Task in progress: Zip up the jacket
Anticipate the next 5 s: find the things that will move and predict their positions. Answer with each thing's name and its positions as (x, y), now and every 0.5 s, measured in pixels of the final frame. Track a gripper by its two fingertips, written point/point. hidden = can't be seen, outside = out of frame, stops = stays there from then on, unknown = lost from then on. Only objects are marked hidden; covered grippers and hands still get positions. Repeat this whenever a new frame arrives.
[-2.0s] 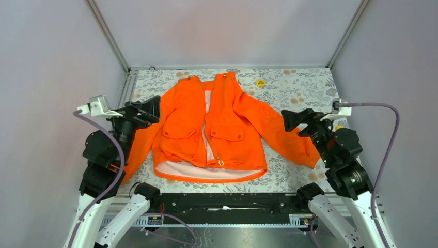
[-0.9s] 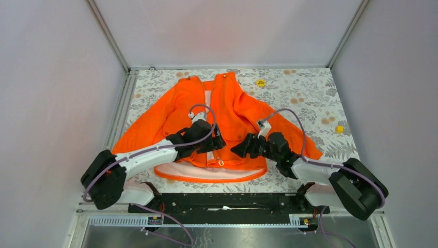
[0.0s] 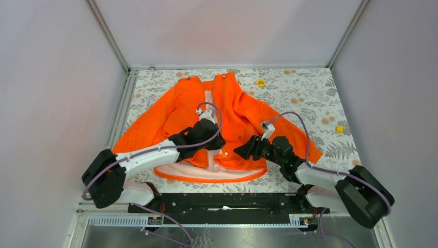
robot's left gripper: (223, 142)/(225, 142) (235, 146)/(236, 146) (233, 146)/(234, 146) (233, 146)/(233, 146) (226, 146)/(227, 146) (209, 156)/(221, 152) (220, 154)/(230, 152) (227, 146)/(234, 145) (210, 140)/(226, 138) (185, 139)/(200, 134) (184, 140)/(200, 136)
robot's right gripper: (234, 150)/(241, 149) (242, 153)/(253, 152) (238, 157)/(249, 158) (238, 156)/(247, 158) (254, 150)/(254, 150) (269, 152)/(269, 152) (270, 148)/(271, 149) (272, 146)/(276, 146) (253, 135)/(267, 134) (199, 142)/(208, 141) (201, 146)/(208, 144)

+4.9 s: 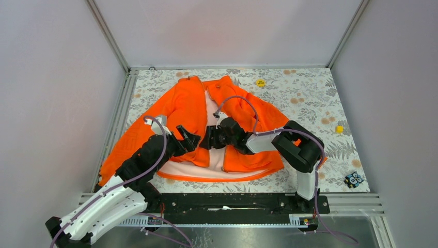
robot's left gripper: (184, 141)/(199, 136) (184, 140)/(201, 136) (177, 131)/(194, 126) (190, 153)/(207, 150) (203, 155)/(216, 153) (220, 161)/(227, 160) (230, 158)/(230, 158) (233, 159)/(233, 159) (234, 157)/(234, 157) (232, 157)/(232, 157) (224, 158)/(232, 157)
robot's right gripper: (200, 145)/(208, 144) (197, 148)/(198, 148) (199, 156)/(199, 156) (208, 156)/(213, 156) (222, 153)/(234, 150) (239, 161)/(245, 159) (232, 168)/(238, 167) (228, 164)/(234, 162) (228, 163)/(233, 161) (230, 163)/(230, 163) (232, 164)/(232, 164)

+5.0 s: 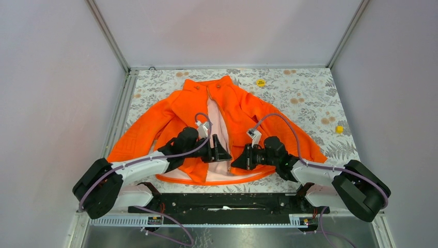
robot's left gripper: (224, 158)/(231, 157) (226, 160)/(230, 159) (232, 157)/(232, 157) (232, 156)/(232, 156) (231, 155)/(232, 155) (228, 156)/(235, 153) (223, 158)/(232, 157) (223, 164)/(227, 164) (225, 166)/(226, 166) (227, 166)/(228, 166) (230, 165)/(231, 165)
robot's right gripper: (231, 164)/(231, 164) (229, 167)/(229, 167) (228, 168)/(230, 167) (226, 166)/(228, 166) (228, 163)/(228, 163) (227, 163)/(227, 163) (226, 165)/(226, 165) (227, 165)/(227, 165) (227, 163)/(227, 163) (228, 153)/(236, 158) (230, 154)/(236, 158)

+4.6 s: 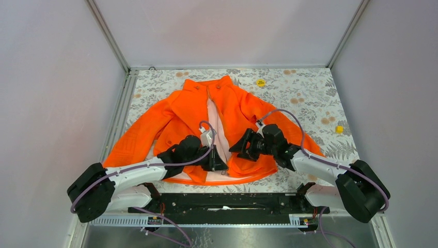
robot's left gripper: (227, 167)/(228, 167) (231, 166)/(232, 166) (231, 165)/(232, 165) (231, 164)/(232, 164) (230, 164)/(237, 164) (208, 151)/(223, 149) (193, 165)/(206, 162) (197, 169)/(207, 170) (198, 172)/(206, 174) (200, 172)/(202, 173) (208, 157)/(209, 157)
robot's right gripper: (229, 150)/(237, 155) (230, 155)/(235, 159) (228, 154)/(233, 158) (230, 156)/(232, 158) (227, 156)/(227, 156) (225, 159)/(225, 159) stops

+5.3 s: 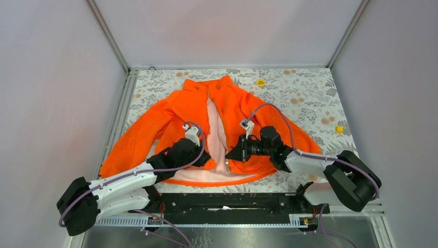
robot's left gripper: (210, 156)/(210, 156) (217, 158)/(218, 158) stops

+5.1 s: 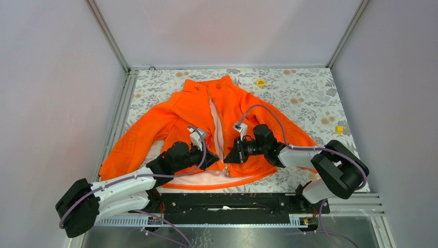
robot's left gripper: (219, 158)/(219, 158) (219, 159)/(219, 159) (219, 160)/(220, 160) (220, 160)/(221, 160) (212, 155)/(223, 159) (210, 168)/(216, 165) (215, 165)/(218, 163) (218, 165)/(220, 164) (219, 165)/(219, 165) (218, 163)/(218, 163) (218, 170)/(218, 170)
robot's right gripper: (224, 161)/(224, 161) (224, 161)/(224, 161) (224, 161)/(224, 161) (221, 158)/(221, 158) (219, 156)/(219, 156) (221, 157)/(221, 157) (220, 156)/(220, 156) (219, 156)/(219, 156) (218, 155)/(218, 155) (216, 151)/(216, 151) (218, 154)/(226, 152)

